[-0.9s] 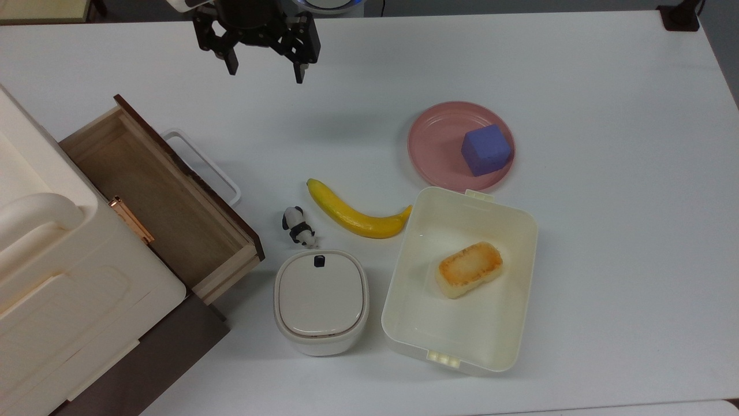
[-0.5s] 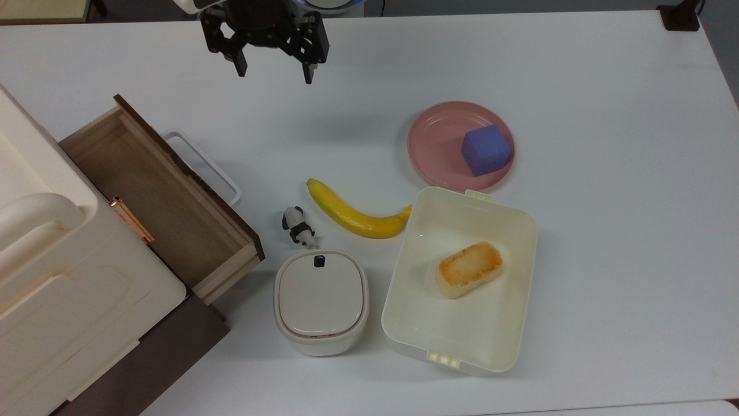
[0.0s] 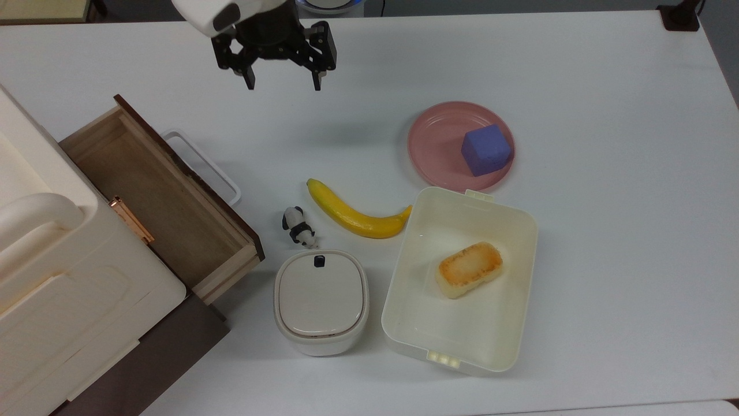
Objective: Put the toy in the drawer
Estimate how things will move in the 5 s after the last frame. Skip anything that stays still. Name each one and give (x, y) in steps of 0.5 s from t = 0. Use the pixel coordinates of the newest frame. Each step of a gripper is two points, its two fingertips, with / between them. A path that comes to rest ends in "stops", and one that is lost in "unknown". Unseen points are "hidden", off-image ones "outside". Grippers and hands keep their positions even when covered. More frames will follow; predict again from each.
black and white toy panda: (299, 228) (299, 228) (299, 228) (299, 228) (299, 228) (302, 229) (300, 203) (256, 173) (176, 176) (146, 201) (152, 213)
gripper: (254, 86)/(315, 86) (258, 150)/(312, 139) (267, 194)/(314, 183) (273, 204)/(314, 194) (279, 214)/(313, 205) (286, 222)/(309, 216) (282, 209)/(305, 203) (251, 163)/(277, 156) (133, 158)/(165, 154) (132, 197)/(161, 192) (114, 187)/(181, 181)

